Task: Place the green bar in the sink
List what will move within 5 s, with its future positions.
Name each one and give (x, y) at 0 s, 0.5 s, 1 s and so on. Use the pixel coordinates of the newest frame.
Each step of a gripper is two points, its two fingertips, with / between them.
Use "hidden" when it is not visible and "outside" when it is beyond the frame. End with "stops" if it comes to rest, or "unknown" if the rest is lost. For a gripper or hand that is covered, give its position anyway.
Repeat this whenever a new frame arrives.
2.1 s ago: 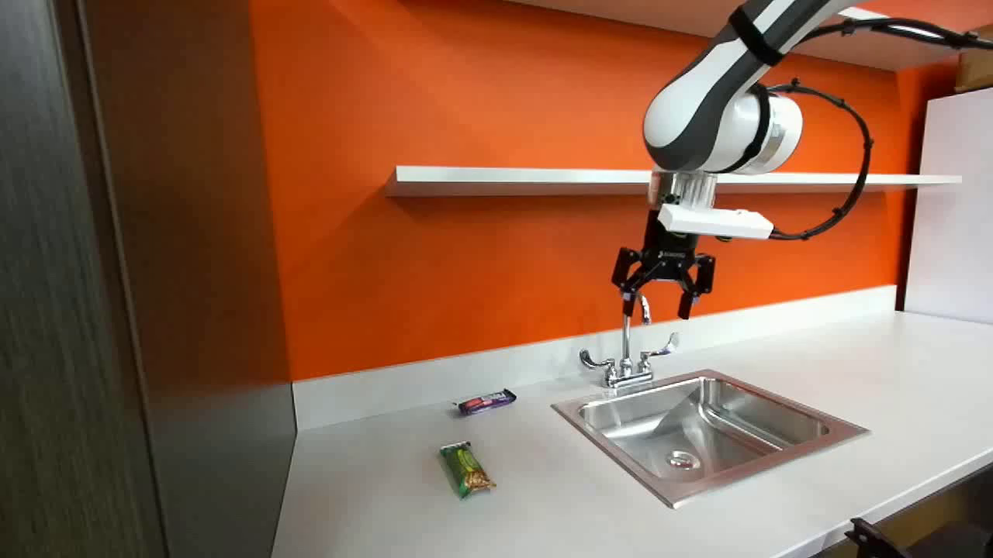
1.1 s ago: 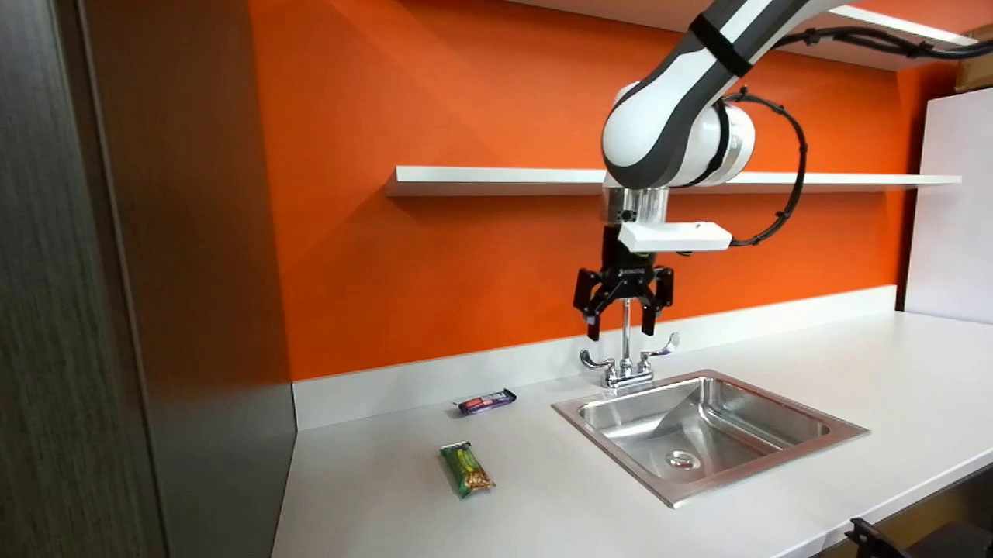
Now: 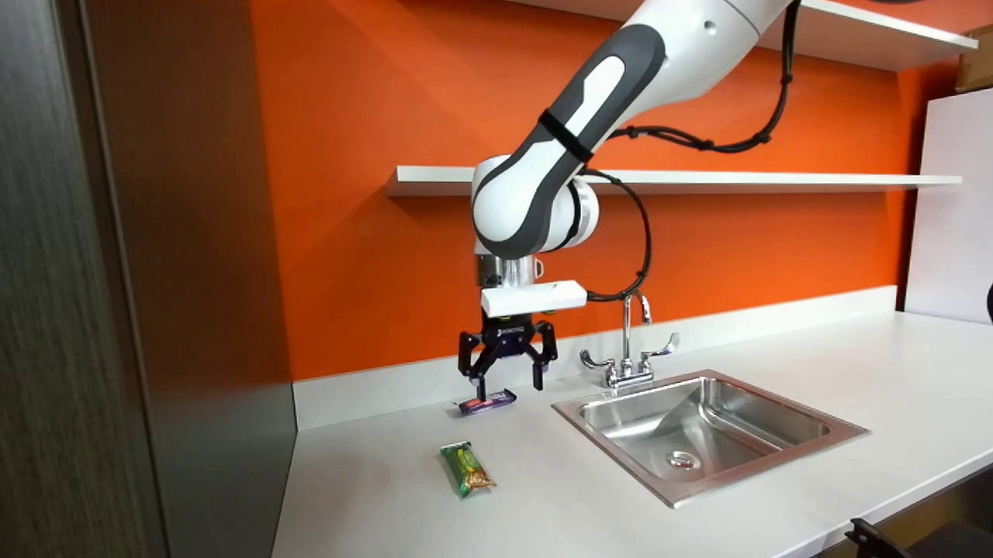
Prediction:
green snack bar: (467, 470) (467, 470) (467, 470) (467, 470) (467, 470) (467, 470) (467, 470) (469, 470) (472, 470) (476, 466) (492, 446)
gripper: (535, 386)/(485, 398) (496, 422)/(443, 435) (487, 435)/(436, 448) (489, 437)/(441, 449) (491, 444)/(443, 456) (493, 449)/(445, 461) (494, 451)/(446, 464) (495, 453)/(447, 466) (486, 461)/(457, 469) (481, 463)/(459, 468) (480, 439)/(458, 444)

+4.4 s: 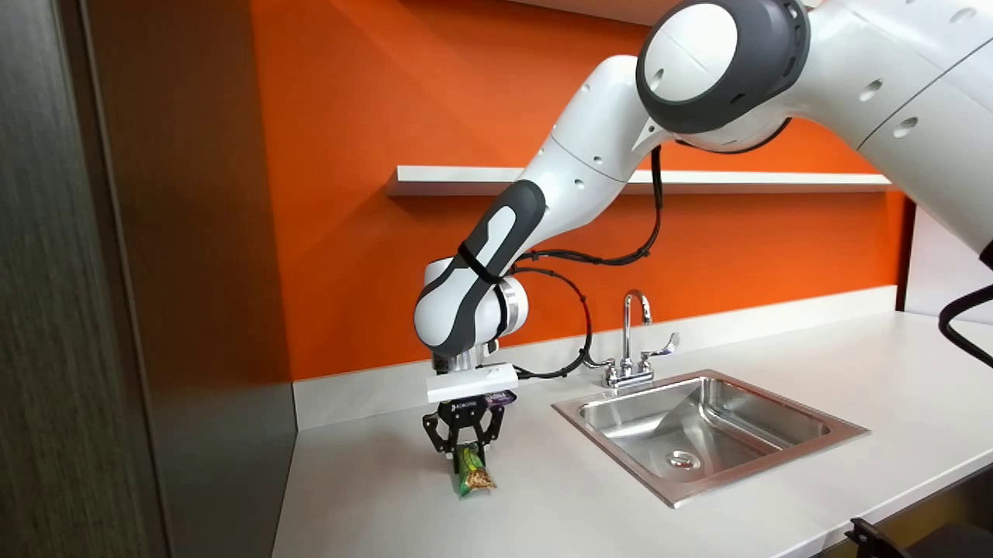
green snack bar: (473, 470) (489, 450) (505, 430) (542, 410) (598, 399) (639, 396) (653, 409) (655, 434) (658, 457) (659, 466) (658, 469)
gripper: (481, 463)/(459, 469) (479, 446)/(457, 451) (495, 426)/(472, 431) (553, 409)/(532, 412) (617, 400)/(597, 401) (653, 395)/(632, 394) (665, 410)/(645, 409) (667, 435)/(647, 433) (670, 462)/(649, 461) (672, 472)/(651, 471) (681, 468)/(640, 464)

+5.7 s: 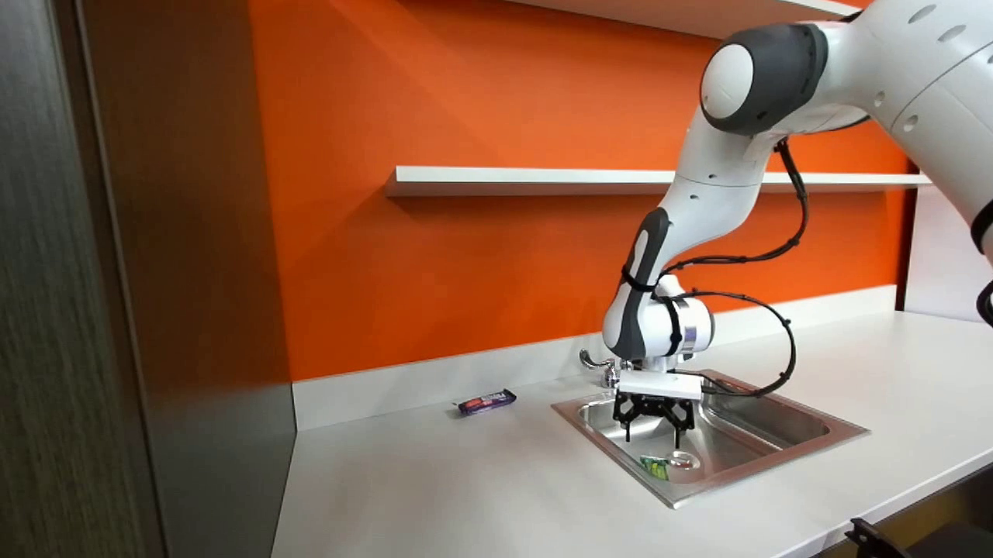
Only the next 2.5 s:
gripper: (675, 446)/(631, 441) (675, 444)/(628, 445) (682, 449)/(633, 454) (693, 438)/(645, 450) (693, 423)/(644, 436) (692, 419)/(643, 432)

